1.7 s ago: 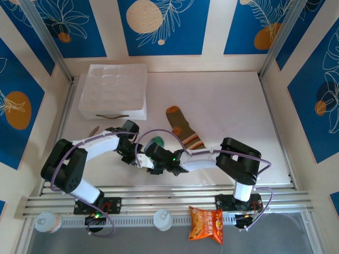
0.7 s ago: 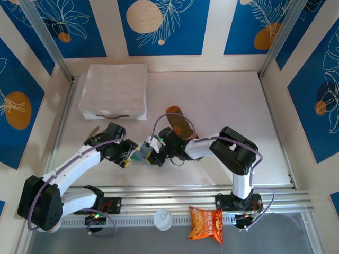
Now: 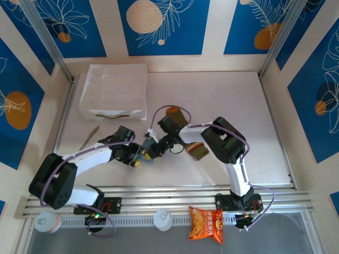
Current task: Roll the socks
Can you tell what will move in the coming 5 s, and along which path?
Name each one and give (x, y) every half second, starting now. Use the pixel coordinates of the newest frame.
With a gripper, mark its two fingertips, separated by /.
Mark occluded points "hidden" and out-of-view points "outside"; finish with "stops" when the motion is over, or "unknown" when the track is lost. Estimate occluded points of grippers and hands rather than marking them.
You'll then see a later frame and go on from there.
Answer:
blue and green sock: (148, 150) (149, 155) (148, 157) (146, 155) (144, 154) (144, 153) (146, 153) (148, 152) (150, 152) (148, 153) (147, 153)
robot's left gripper: (139, 161)/(144, 153) (141, 162)/(142, 160) (141, 165)/(143, 163) (141, 165)/(143, 163) (130, 169)/(138, 155) (130, 162)/(137, 150) (135, 160)/(142, 151) (140, 159)/(145, 153) (143, 160)/(146, 157) stops
robot's right gripper: (148, 159)/(148, 158) (148, 162)/(149, 159) (151, 169)/(152, 161) (149, 167)/(150, 161) (148, 163)/(148, 163) (149, 161)/(149, 161) (152, 159)/(152, 159) (153, 158)/(153, 158) (153, 160)/(155, 157) (157, 166)/(159, 157) (150, 162)/(152, 154)

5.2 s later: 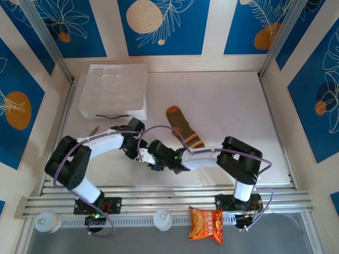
blue and green sock: (146, 153) (142, 155) (142, 153) (146, 152) (148, 152) (149, 152) (150, 152) (147, 151) (143, 149) (139, 147) (140, 146)
robot's left gripper: (144, 160)/(147, 157) (129, 170)/(138, 156) (124, 166)/(133, 151) (135, 161)/(141, 151) (139, 161)/(146, 151) (143, 158)/(146, 154) (143, 158)/(146, 155) (143, 158)/(146, 155) (138, 158)/(143, 149) (129, 160)/(137, 145) (131, 158)/(138, 144)
robot's right gripper: (151, 161)/(152, 155) (147, 161)/(147, 160) (147, 159)/(147, 159) (150, 156)/(150, 156) (152, 156)/(152, 156) (151, 156)/(153, 155) (157, 166)/(159, 157) (153, 163)/(154, 153) (150, 154)/(150, 153) (145, 152)/(145, 152) (146, 149)/(146, 149)

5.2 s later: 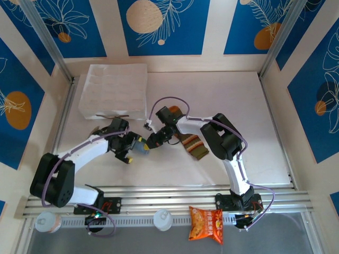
blue and green sock: (140, 146) (141, 146) (141, 148) (141, 153) (137, 160) (136, 160) (134, 159) (133, 157) (132, 156) (132, 149) (132, 132)
robot's left gripper: (132, 157)/(139, 142) (138, 153)/(144, 137) (138, 153)/(142, 144) (136, 159)/(138, 153) (134, 166)/(136, 161) (134, 166)/(136, 161) (132, 166)/(136, 157) (120, 165)/(128, 148) (122, 159)/(128, 148) (130, 158)/(135, 150) (136, 151)/(137, 149)
robot's right gripper: (147, 149)/(147, 149) (148, 149)/(148, 149) (148, 149)/(148, 149) (148, 158)/(150, 156) (148, 171)/(150, 160) (140, 163)/(142, 154) (139, 159)/(139, 159) (136, 157)/(136, 157) (137, 157)/(137, 156) (139, 156)/(139, 156) (142, 152)/(145, 152)

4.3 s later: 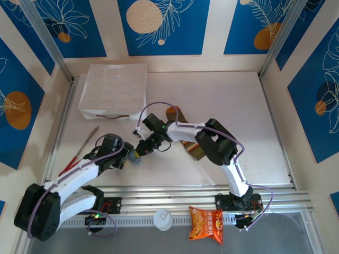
blue and green sock: (132, 156) (132, 139) (132, 122) (133, 108) (136, 97) (135, 99) (135, 103) (135, 106) stops
robot's left gripper: (126, 160)/(132, 149) (133, 155)/(134, 153) (133, 148)/(134, 146) (132, 98)/(134, 96) (134, 96)/(136, 94) (134, 98)/(136, 96) (133, 103)/(135, 101) (135, 106)/(138, 105) (129, 108)/(139, 104) (125, 99)/(136, 93) (132, 101)/(134, 100)
robot's right gripper: (138, 156)/(138, 156) (140, 155)/(140, 155) (151, 140)/(155, 138) (168, 115)/(172, 111) (172, 117)/(176, 114) stops

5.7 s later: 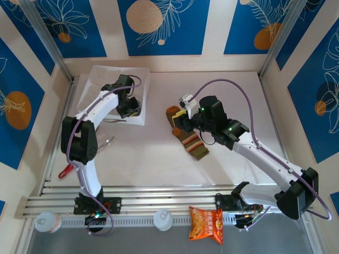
olive and orange striped sock: (186, 133) (186, 133) (186, 133) (186, 133) (186, 133) (178, 133) (158, 134) stops
robot's left gripper: (134, 114)/(135, 114) (133, 111)/(137, 108) (133, 100)/(135, 98) (130, 113)/(132, 111) (129, 102)/(137, 97) (149, 140)/(156, 136) (134, 133)/(141, 128) (130, 157)/(135, 151) (130, 164)/(134, 156) (131, 162)/(135, 154) (132, 160)/(136, 153)
robot's right gripper: (173, 118)/(177, 115) (173, 118)/(177, 115) (173, 117)/(177, 114) (174, 118)/(177, 115) (198, 122)/(202, 122) (193, 145)/(199, 147) (152, 148)/(160, 150) (165, 171)/(165, 159) (158, 165)/(156, 155) (156, 158)/(156, 158) (157, 160)/(157, 160)

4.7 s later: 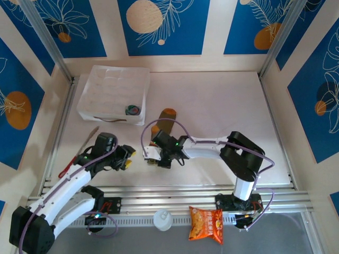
olive and orange striped sock: (160, 135) (161, 135) (161, 135) (162, 134) (162, 134) (163, 133) (161, 133) (160, 135) (158, 138) (157, 141) (156, 145)
robot's left gripper: (131, 161)/(135, 153) (134, 159)/(137, 152) (145, 154)/(148, 151) (154, 150)/(156, 148) (154, 152)/(155, 151) (154, 151)/(154, 150) (154, 151)/(154, 150) (141, 149)/(147, 142) (135, 163)/(140, 155) (143, 165)/(147, 158) (143, 167)/(143, 167)
robot's right gripper: (157, 160)/(157, 160) (157, 156)/(157, 156) (161, 152)/(161, 152) (161, 151)/(161, 151) (161, 152)/(162, 151) (162, 159)/(163, 151) (162, 157)/(162, 151) (159, 156)/(159, 156) (155, 161)/(155, 161) (154, 164)/(154, 163) (154, 167)/(154, 167)

